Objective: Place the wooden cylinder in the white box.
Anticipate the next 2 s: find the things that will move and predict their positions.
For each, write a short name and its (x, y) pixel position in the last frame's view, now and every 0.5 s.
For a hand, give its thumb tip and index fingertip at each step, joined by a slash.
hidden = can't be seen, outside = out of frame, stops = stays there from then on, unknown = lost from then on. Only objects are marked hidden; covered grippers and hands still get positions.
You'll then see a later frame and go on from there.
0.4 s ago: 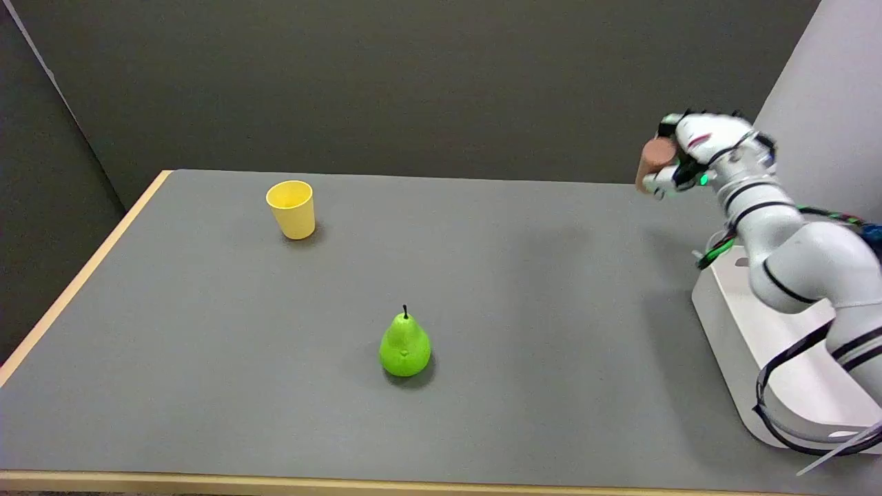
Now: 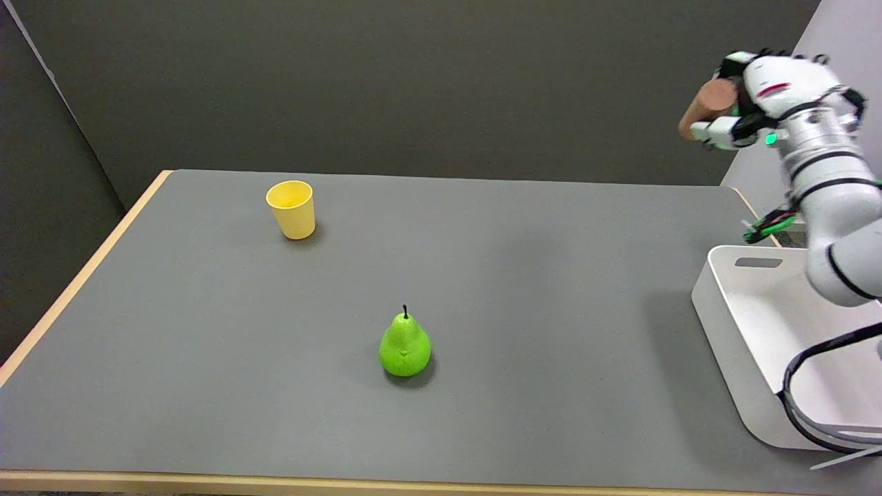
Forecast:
wooden cylinder: (707, 109) (774, 118) (788, 180) (802, 242) (813, 291)
white five-fingered robot hand: (693, 130)/(717, 84) (758, 139)/(788, 98) (781, 192)/(806, 156) (804, 245)/(824, 215) (823, 288)/(838, 262)

